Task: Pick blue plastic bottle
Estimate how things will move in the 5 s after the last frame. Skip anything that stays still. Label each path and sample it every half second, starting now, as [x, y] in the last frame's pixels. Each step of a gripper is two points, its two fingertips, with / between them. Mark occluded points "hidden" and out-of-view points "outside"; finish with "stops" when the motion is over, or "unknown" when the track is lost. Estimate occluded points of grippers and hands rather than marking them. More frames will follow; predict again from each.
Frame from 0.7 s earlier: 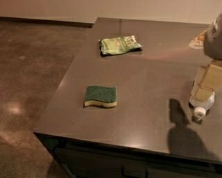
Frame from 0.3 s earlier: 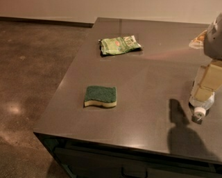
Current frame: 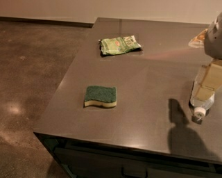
clear plastic bottle with white cap: [203, 92] [203, 92] [203, 92] [203, 92] [203, 92] [203, 92] [203, 92] [203, 92] [202, 90] [200, 87] [204, 90]
robot gripper: [189, 44]/[200, 99] [184, 44]/[207, 98] [181, 45]/[214, 96] [181, 50]/[220, 95] [181, 55]/[221, 96] [181, 60]/[221, 98] [180, 65]/[221, 102] [182, 72]/[221, 100] [186, 78]/[215, 99] [190, 83]/[208, 97] [194, 85]/[203, 93]

